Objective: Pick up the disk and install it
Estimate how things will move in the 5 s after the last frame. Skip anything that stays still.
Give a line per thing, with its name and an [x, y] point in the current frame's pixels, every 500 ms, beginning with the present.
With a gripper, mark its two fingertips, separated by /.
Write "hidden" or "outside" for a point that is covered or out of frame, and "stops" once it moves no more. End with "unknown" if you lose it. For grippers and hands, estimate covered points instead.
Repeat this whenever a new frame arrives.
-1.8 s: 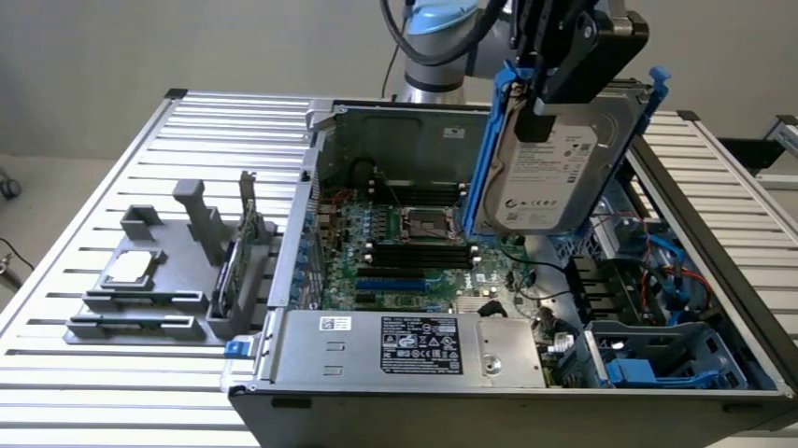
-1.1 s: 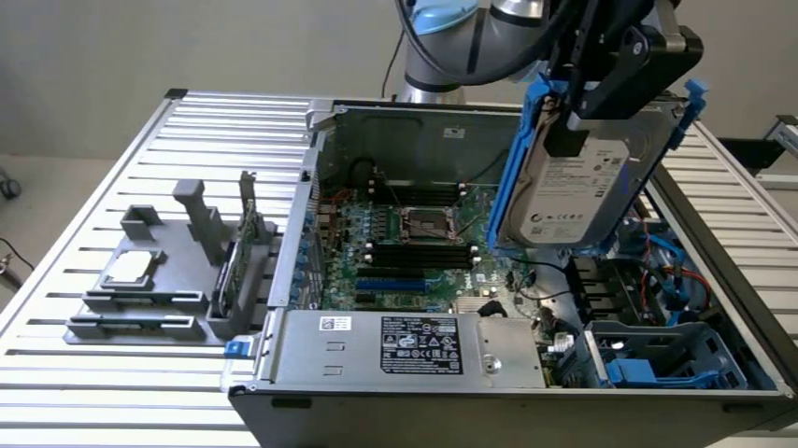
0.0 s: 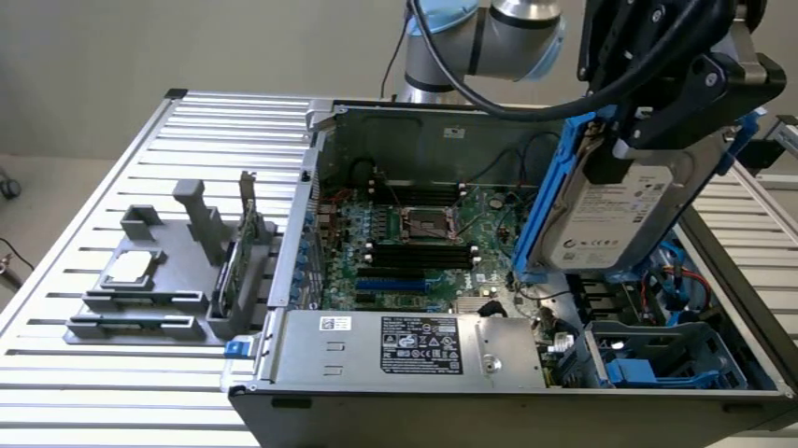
hard drive in blue caddy: [627, 198] [641, 211] [656, 225] [672, 238] [700, 245] [718, 256] [725, 263] [724, 268] [723, 272] [721, 277] [721, 281]
gripper: [586, 166]/[600, 188] [602, 180]/[617, 203] [619, 195]/[637, 220] [640, 209]/[659, 236] [673, 213]/[694, 241] [697, 219]/[720, 247] [703, 229]/[725, 257] [702, 234]/[724, 262] [701, 238]/[722, 266] [700, 244]/[721, 272] [702, 247]/[722, 275]

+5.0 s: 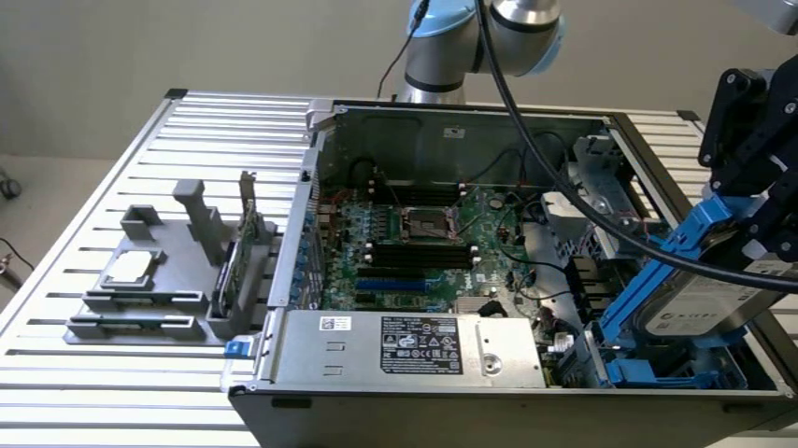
hard drive in blue caddy: [721, 281] [720, 283] [718, 285] [716, 286] [713, 288] [710, 290] [708, 292] [704, 293] stops
gripper: [702, 247]/[722, 275] [704, 250]/[724, 278] [704, 252]/[723, 280] [702, 254]/[721, 282] [698, 256]/[717, 285] [695, 259]/[714, 287] [694, 260]/[712, 288] [692, 262]/[709, 290] [689, 265]/[706, 292] [685, 268]/[701, 296] [680, 273]/[696, 301]

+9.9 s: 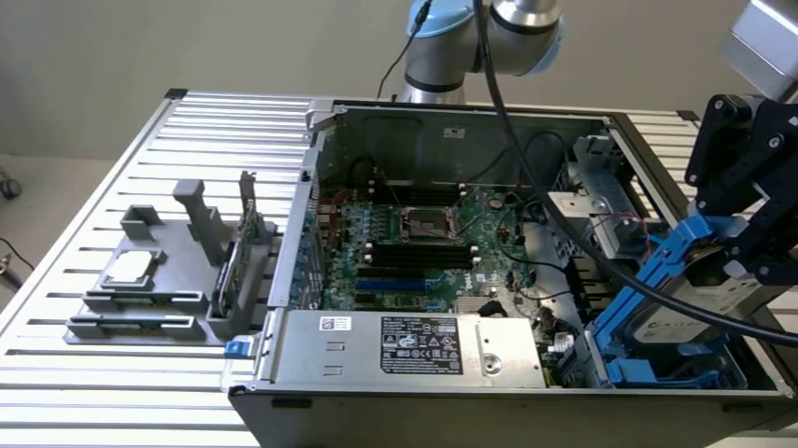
hard drive in blue caddy: [702, 294] [702, 294] [701, 294] [700, 294] [703, 289] [710, 277] [721, 266] [732, 254] [741, 256] [749, 257] [758, 259]
gripper: [687, 259]/[704, 287] [687, 258]/[706, 287] [685, 260]/[704, 288] [682, 262]/[700, 290] [684, 259]/[703, 287] [696, 247]/[716, 275] [700, 244]/[720, 273] [716, 227]/[738, 256] [731, 215]/[754, 244] [742, 214]/[768, 244] [745, 223]/[772, 254]

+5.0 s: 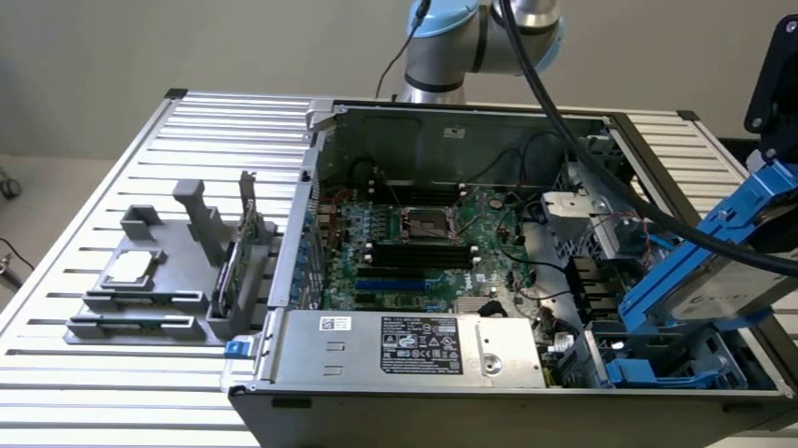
hard drive in blue caddy: [758, 259] [749, 266] [742, 272] [739, 277] [735, 281] [729, 284] [721, 286] [717, 288] [713, 291] [710, 294] [706, 295]
gripper: [745, 223]/[772, 254] [731, 234]/[756, 265] [729, 240]/[753, 271] [725, 246]/[749, 277] [725, 250]/[748, 281] [714, 253]/[735, 283] [705, 254]/[724, 283] [703, 255]/[722, 284] [700, 259]/[717, 288] [696, 263]/[713, 292] [694, 265]/[711, 294]

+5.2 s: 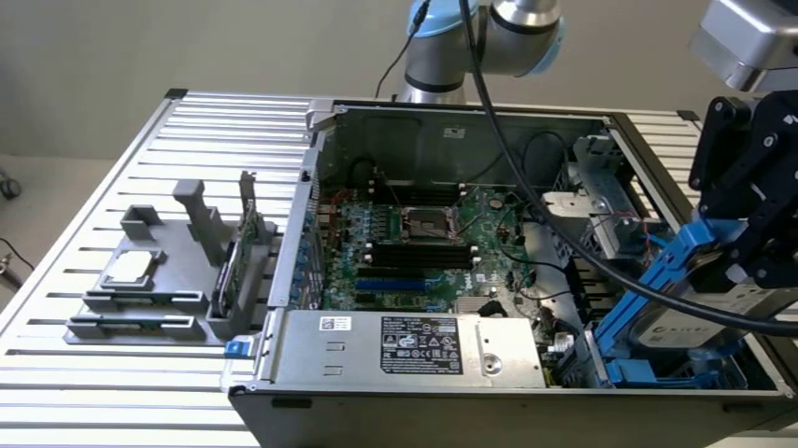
hard drive in blue caddy: [704, 296] [702, 298] [698, 300] [695, 303] [692, 306] [690, 309] [690, 310] [668, 331] [633, 366] stops
gripper: [693, 266]/[710, 295] [691, 268]/[708, 297] [688, 269]/[704, 298] [684, 271]/[700, 300] [681, 274]/[695, 303] [678, 277]/[693, 306] [677, 278]/[691, 307] [676, 276]/[692, 309] [675, 272]/[694, 312] [677, 273]/[696, 312] [680, 288]/[688, 305]

